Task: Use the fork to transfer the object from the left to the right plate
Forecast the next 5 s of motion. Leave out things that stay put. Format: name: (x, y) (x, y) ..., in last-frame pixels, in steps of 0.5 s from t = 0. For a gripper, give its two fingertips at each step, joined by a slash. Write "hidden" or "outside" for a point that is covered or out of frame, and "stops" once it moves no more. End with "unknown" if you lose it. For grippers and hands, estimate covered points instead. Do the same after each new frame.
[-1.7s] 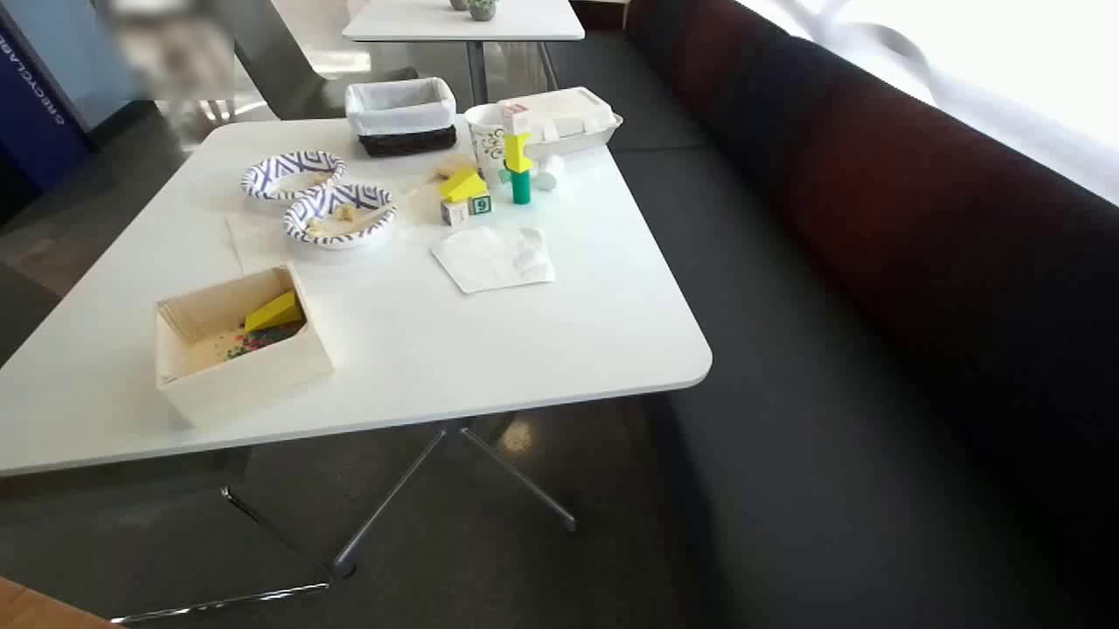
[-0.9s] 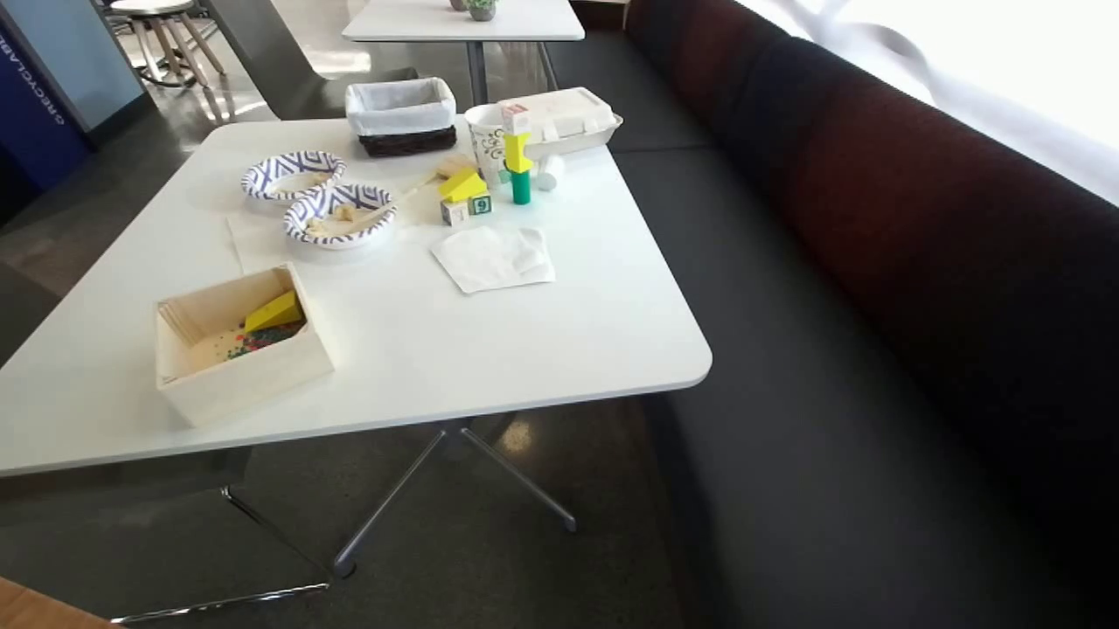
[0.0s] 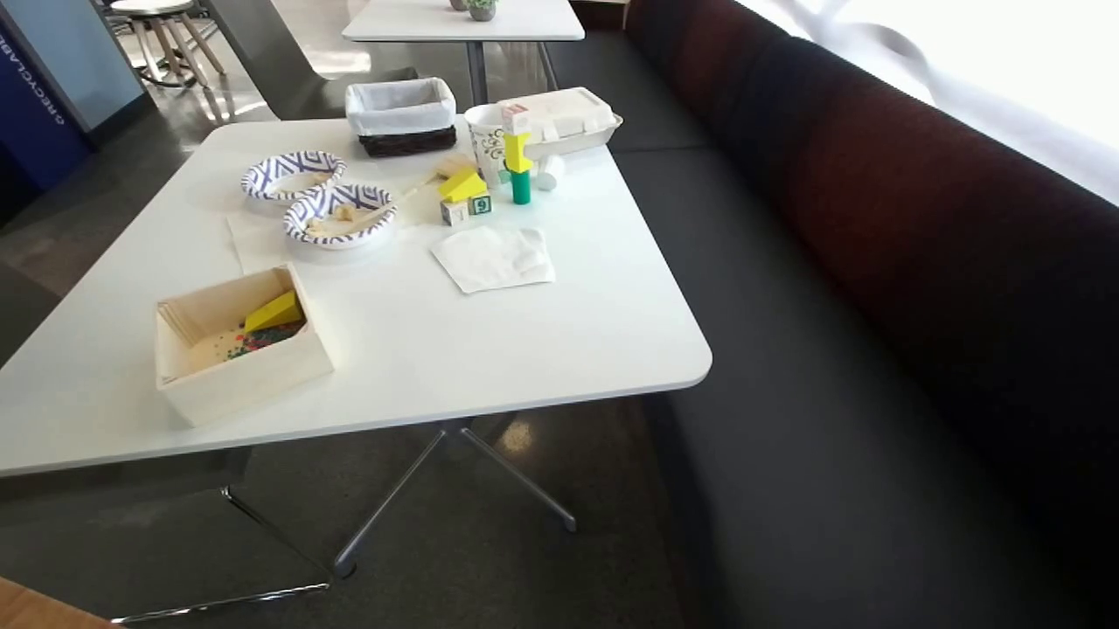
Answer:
gripper: outside (128, 62)/(143, 38) (178, 112)/(207, 84) (178, 111)/(207, 83) (188, 113)/(218, 84) (258, 151)/(284, 116) (318, 190)/(333, 153) (346, 202)/(351, 166) (349, 201)/(354, 166) (357, 207)/(359, 173) (366, 216)/(366, 190)

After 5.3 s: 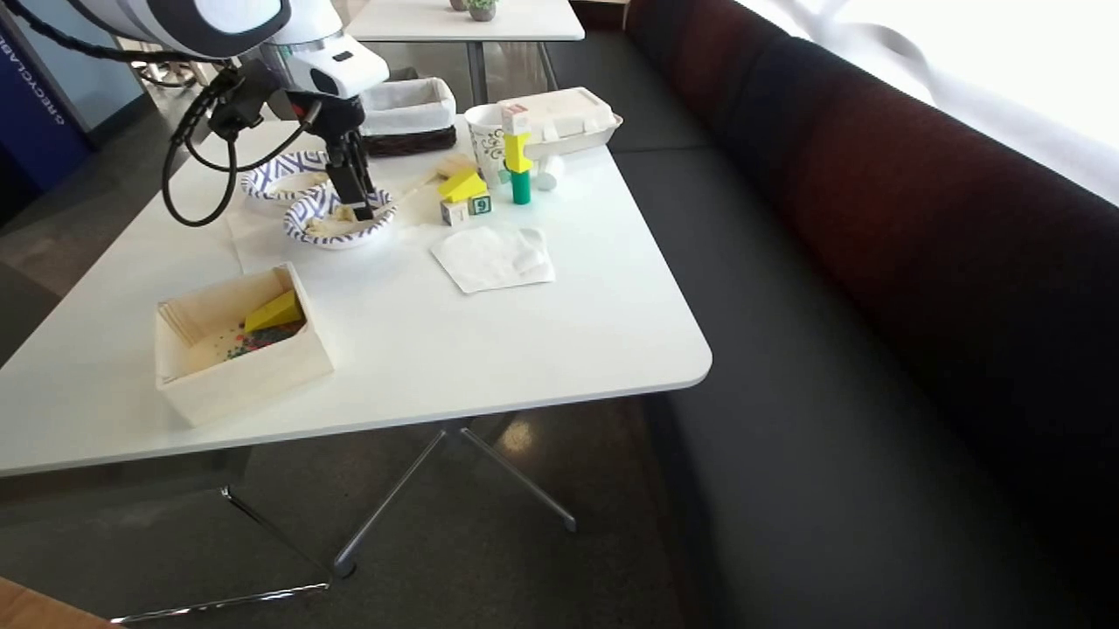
cream plastic fork: (372, 215) (372, 215) (372, 213) (372, 204) (372, 189) (371, 158) (339, 111) (326, 100) (305, 90) (306, 98) (320, 111)
gripper: (367, 219)/(366, 195) (371, 224)/(370, 204) (373, 226)/(372, 213) (373, 220)/(373, 215) (369, 200)/(369, 196) (369, 170)/(371, 165) (341, 115)/(345, 111) (326, 103)/(330, 99) (302, 87)/(306, 84) (308, 100)/(313, 97) (330, 118)/(335, 116)

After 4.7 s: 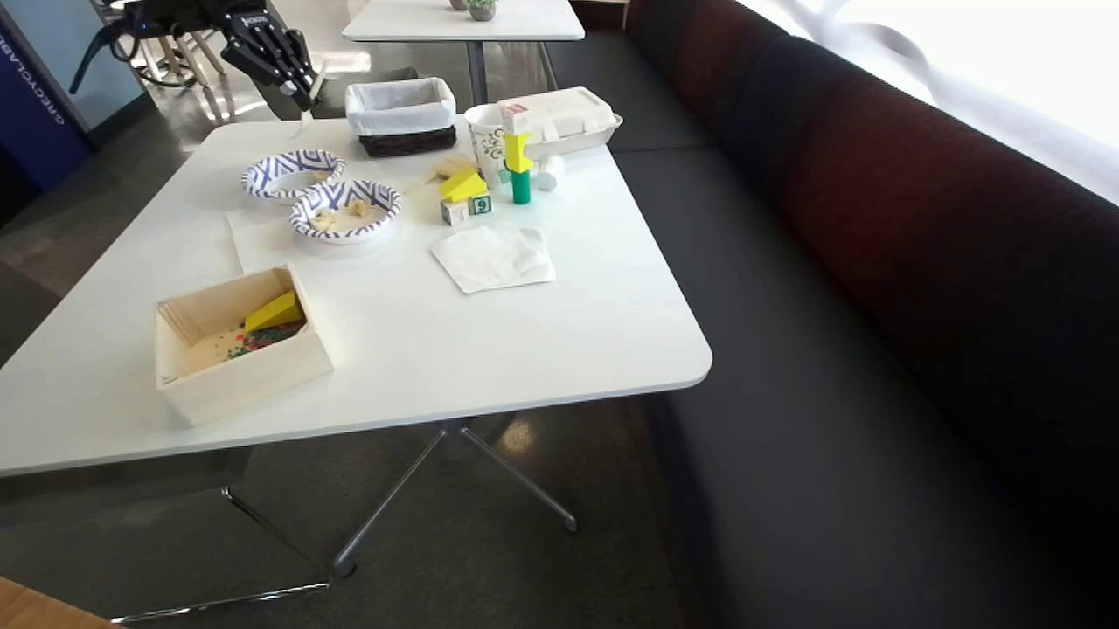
cream plastic fork: (310, 103) (325, 115) (334, 123) (334, 126) (334, 128) (334, 129) (334, 130) (335, 134) (335, 137) (327, 134) (316, 140)
gripper: (314, 106)/(319, 104) (333, 122)/(338, 120) (334, 132)/(339, 131) (333, 137)/(338, 136) (331, 134)/(337, 133) (334, 133)/(339, 132) (334, 132)/(339, 131) (336, 137)/(341, 136) (335, 141)/(340, 140) (329, 133)/(334, 132) (314, 143)/(320, 142)

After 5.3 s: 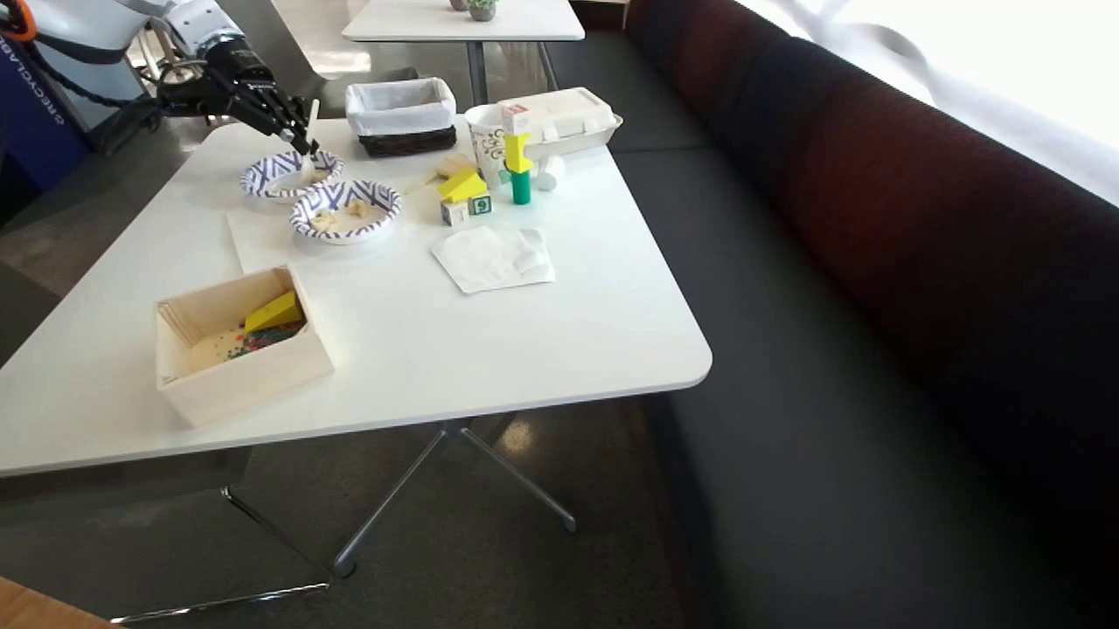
cream plastic fork: (310, 145) (304, 135) (313, 124) (323, 125) (325, 130) (324, 134) (323, 136) (334, 133) (341, 130) (333, 125) (325, 121)
blue patterned paper bowl: (292, 176) (289, 178) (288, 178) (288, 178) (288, 178) (288, 178) (290, 176) (298, 162) (303, 151) (299, 147) (296, 143)
blue patterned paper bowl: (346, 211) (346, 211) (346, 211) (346, 211) (346, 211) (346, 211) (346, 210) (346, 198) (346, 188) stops
pale yellow food piece: (316, 176) (315, 176) (315, 176) (315, 176) (315, 176) (313, 176) (310, 175) (316, 163) (319, 152) (314, 145) (310, 138)
flat white paper towel: (297, 232) (297, 232) (297, 232) (297, 232) (297, 232) (297, 232) (298, 231) (301, 219) (305, 209) stops
gripper: (309, 148)/(315, 147) (300, 139)/(307, 139) (311, 124)/(317, 124) (324, 127)/(329, 125) (327, 131)/(332, 129) (324, 136)/(329, 135) (322, 139)/(327, 138) (339, 137)/(342, 135) (344, 132)/(347, 130) (331, 132)/(334, 130) (328, 121)/(332, 118)

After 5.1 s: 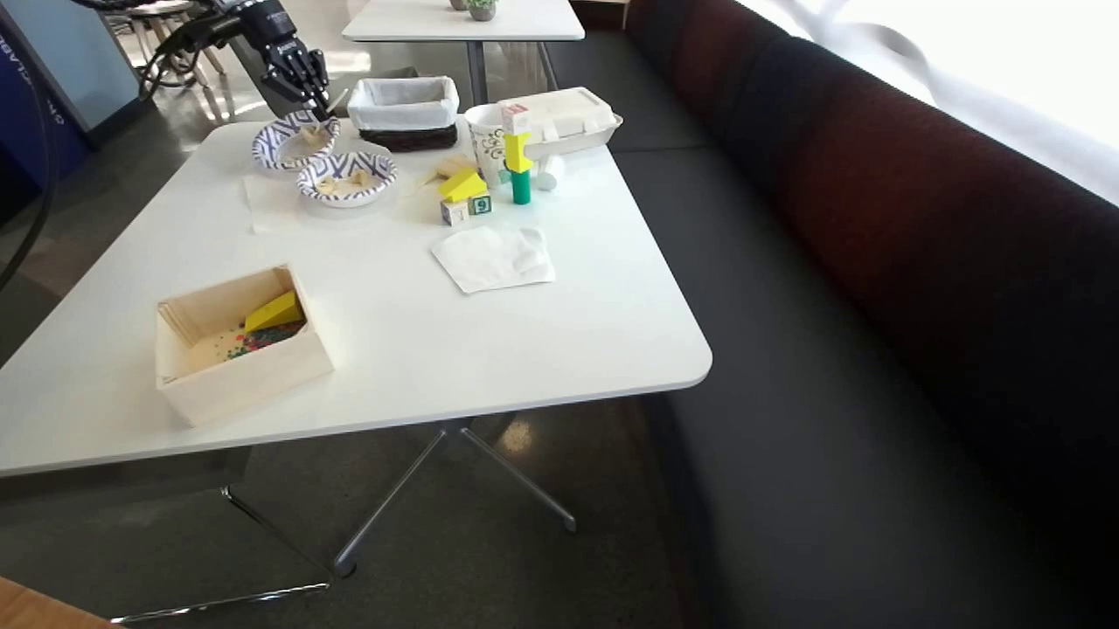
cream plastic fork: (325, 119) (325, 116) (326, 126) (328, 114) (342, 104) (327, 112) (327, 122) (331, 130) (341, 133) (359, 141) (371, 157)
pale yellow food piece: (310, 136) (310, 133) (311, 140) (313, 128) (321, 114) (300, 120) (298, 130) (303, 139) (312, 142) (330, 154) (342, 171)
gripper: (328, 118)/(332, 116) (326, 118)/(330, 116) (327, 131)/(332, 128) (330, 120)/(335, 118) (348, 103)/(351, 101) (331, 112)/(333, 109) (341, 131)/(343, 129) (337, 132)/(340, 130) (342, 132)/(345, 130) (366, 142)/(369, 139) (373, 163)/(376, 161)

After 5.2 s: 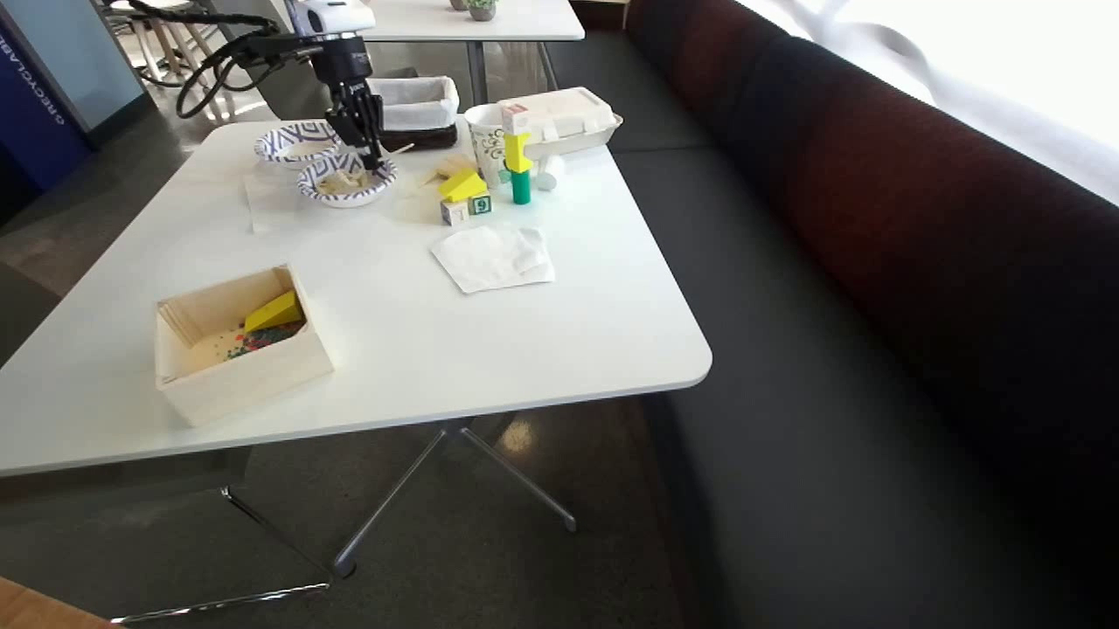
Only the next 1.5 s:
gripper: (376, 169)/(379, 167) (370, 176)/(382, 167) (312, 140)/(334, 135) (254, 85)/(279, 95)

